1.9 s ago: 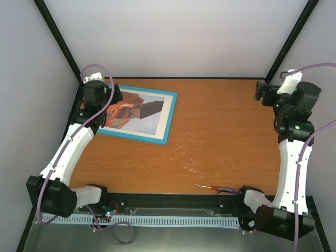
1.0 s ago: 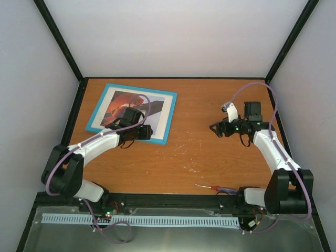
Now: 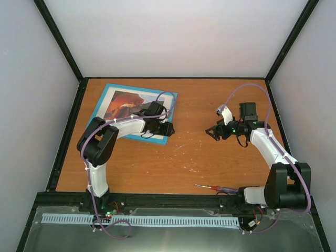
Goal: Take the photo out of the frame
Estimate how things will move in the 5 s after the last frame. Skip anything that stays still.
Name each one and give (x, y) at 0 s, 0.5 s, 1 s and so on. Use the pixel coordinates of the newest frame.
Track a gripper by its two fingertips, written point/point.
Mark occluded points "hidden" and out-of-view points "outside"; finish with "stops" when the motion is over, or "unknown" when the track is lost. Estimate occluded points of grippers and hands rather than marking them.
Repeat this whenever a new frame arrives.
blue wooden picture frame: (134, 112) (152, 119) (152, 119) (152, 119) (152, 119) (152, 119) (152, 119) (158, 122) (163, 125) (165, 127) (165, 128)
robot's left gripper: (166, 131)/(174, 133) (186, 134)/(194, 136) (163, 122)/(173, 126) (148, 133)/(158, 136) (145, 136)/(157, 139) (145, 138)/(157, 141) (146, 138)/(158, 142) (153, 139)/(163, 145) (162, 143)/(168, 155) (168, 140)/(171, 152) (170, 140)/(171, 148)
robot's right gripper: (206, 132)/(217, 123) (206, 131)/(217, 123) (205, 132)/(212, 122) (186, 145)/(188, 135) (179, 148)/(180, 139) (179, 149)/(180, 141) (180, 147)/(180, 142) (191, 147)/(191, 145) (197, 149)/(197, 146) (199, 151)/(198, 148) (199, 152)/(199, 149)

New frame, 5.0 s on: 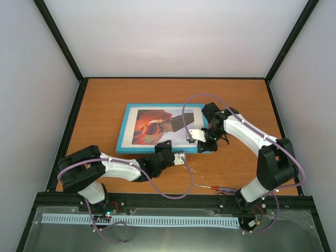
blue wooden picture frame: (165, 128) (165, 125) (170, 121) (175, 117) (170, 106) (153, 100) (150, 112) (159, 128) (166, 132) (172, 135) (175, 136)
robot's left gripper: (170, 140)/(170, 148) (173, 136)/(173, 140) (181, 119)/(182, 123) (188, 109)/(190, 113) (181, 88)/(185, 91) (142, 82)/(147, 82) (130, 94)/(133, 93) (135, 116)/(137, 114) (140, 123)/(141, 121) (146, 124)/(148, 121) (147, 128)/(152, 123)
robot's right gripper: (199, 152)/(199, 149) (197, 145)/(198, 135) (203, 115)/(210, 103) (222, 88)/(233, 79) (229, 82)/(240, 74) (225, 89)/(235, 83) (209, 111)/(217, 107) (201, 129)/(207, 125) (201, 132)/(207, 129) stops

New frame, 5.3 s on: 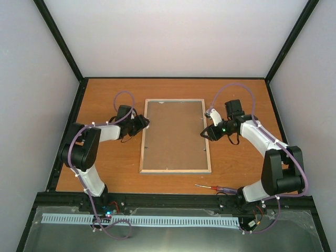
purple and red screwdriver: (217, 188) (217, 188) (217, 188) (217, 188) (212, 186) (198, 179) (196, 178) (196, 177) (196, 177) (196, 177) (193, 173)
robot's left gripper: (141, 127)/(149, 121) (136, 115)/(144, 112) (130, 117)/(141, 118) (124, 120)/(136, 120) (120, 117)/(133, 118) (119, 117)/(132, 117) (119, 117)/(132, 117) (119, 117)/(132, 118) (120, 118)/(133, 119) (120, 118)/(133, 119) (136, 122)/(145, 124)
robot's right gripper: (201, 135)/(206, 131) (207, 138)/(212, 132) (217, 177)/(217, 170) (214, 187)/(212, 179) (208, 191)/(207, 187) (186, 180)/(186, 179) (189, 181)/(188, 172) (212, 181)/(212, 172) (215, 181)/(215, 171) (214, 180)/(213, 174) (212, 174)/(212, 171)

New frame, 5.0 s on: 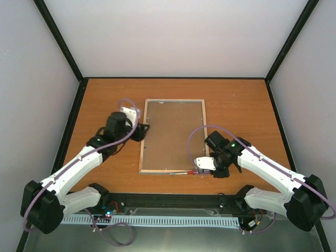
purple and red screwdriver: (193, 173) (193, 170) (189, 171) (186, 163) (184, 152) (185, 150) (187, 155) (188, 157) (187, 157) (187, 150) (189, 137)
robot's left gripper: (140, 123)/(149, 127) (171, 153)/(176, 163) (176, 162)/(177, 173) (177, 166)/(177, 168) (174, 160)/(174, 161) (176, 161)/(176, 162) (180, 165)/(180, 166) (181, 167)/(181, 168) (180, 168)/(180, 168) (164, 150)/(171, 155) (138, 159)/(147, 157)
robot's right gripper: (212, 173)/(212, 170) (213, 171)/(213, 167) (209, 175)/(209, 172) (208, 176)/(208, 173) (208, 164)/(208, 152) (199, 154)/(198, 137) (194, 156)/(190, 145) (191, 163)/(188, 152) (189, 159)/(188, 153) (187, 150)/(187, 146) (187, 134)/(189, 131)

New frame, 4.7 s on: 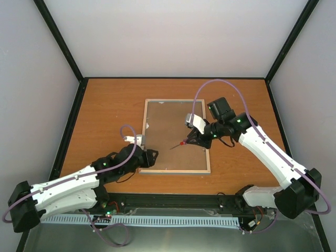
blue wooden picture frame: (175, 135) (175, 135) (176, 134) (185, 137) (189, 141) (191, 144) stops
purple and red screwdriver: (187, 141) (190, 133) (192, 134) (189, 138) (181, 140) (173, 141) (170, 143) (170, 140) (171, 140) (187, 137) (199, 135)
robot's left gripper: (147, 153)/(157, 152) (135, 154)/(143, 151) (141, 152)/(144, 152) (149, 150)/(152, 150) (154, 152)/(157, 152) (154, 153)/(156, 153) (153, 153)/(156, 154) (153, 154)/(156, 154) (153, 154)/(156, 154) (152, 154)/(155, 155) (156, 137)/(164, 137)
robot's right gripper: (187, 142)/(188, 138) (188, 133)/(190, 130) (190, 134)/(192, 131) (187, 137)/(189, 134) (178, 142)/(179, 139) (172, 141)/(173, 138) (167, 143)/(168, 140) (167, 140)/(169, 137) (168, 140)/(170, 137) (182, 134)/(184, 131) (199, 134)/(201, 132)

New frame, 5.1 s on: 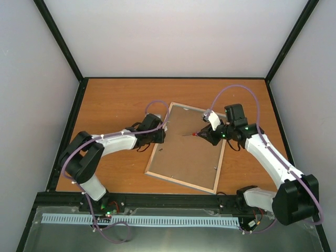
blue wooden picture frame: (190, 146) (190, 146) (183, 150) stops
purple and red screwdriver: (200, 134) (198, 134) (198, 133) (177, 126) (167, 122) (166, 123) (165, 123) (165, 122) (173, 119) (192, 120) (198, 125)
robot's left gripper: (157, 134)/(165, 135) (158, 139)/(160, 139) (150, 147)/(152, 147) (147, 150)/(149, 150) (147, 150)/(149, 150) (147, 150)/(149, 150) (147, 150)/(149, 150) (147, 150)/(149, 150) (147, 149)/(150, 149) (147, 141)/(155, 142) (154, 169)/(160, 171)
robot's right gripper: (199, 134)/(201, 131) (198, 134)/(200, 132) (197, 134)/(199, 131) (171, 120)/(173, 117) (165, 122)/(167, 120) (164, 124)/(166, 122) (162, 124)/(164, 122) (163, 123)/(164, 121) (169, 120)/(171, 118) (193, 122)/(196, 120) (197, 125)/(199, 123)

